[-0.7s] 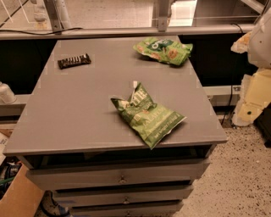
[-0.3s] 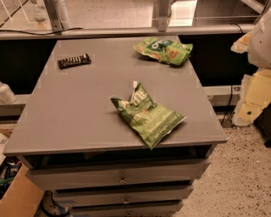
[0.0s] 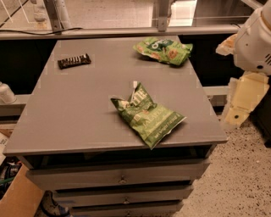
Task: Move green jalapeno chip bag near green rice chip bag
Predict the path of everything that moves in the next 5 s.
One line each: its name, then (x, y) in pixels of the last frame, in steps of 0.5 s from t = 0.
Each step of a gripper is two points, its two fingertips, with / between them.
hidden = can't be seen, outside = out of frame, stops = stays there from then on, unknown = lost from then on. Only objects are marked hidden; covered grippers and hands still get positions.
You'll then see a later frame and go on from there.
green jalapeno chip bag: (147, 116) (147, 116) (147, 116) (147, 116) (147, 116) (147, 116) (147, 113) (148, 108) (155, 94) (162, 82) (170, 78)
robot gripper with yellow fingers: (228, 126)/(218, 50) (184, 143)/(174, 66) (170, 150)/(162, 73) (170, 150)/(167, 78) (166, 145)/(173, 83) (155, 143)/(164, 96) (152, 137)/(160, 104) (155, 125)/(160, 107) (165, 105)/(169, 95) (172, 92)/(175, 82) (180, 88)/(182, 79)

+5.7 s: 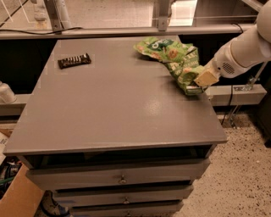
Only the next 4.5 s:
green jalapeno chip bag: (187, 71) (187, 67) (183, 64) (182, 63) (177, 62) (176, 64) (173, 71) stops
light green rice chip bag: (164, 50) (162, 49) (159, 47) (158, 47) (157, 45) stops
robot gripper with yellow fingers: (196, 81)/(196, 72) (195, 78)/(195, 69) (191, 74)/(191, 66) (189, 73)/(189, 65) (185, 71)/(185, 63) (180, 74)/(182, 58) (175, 81)/(178, 46) (183, 78)/(187, 42) (196, 76)/(202, 39) (205, 74)/(214, 37)

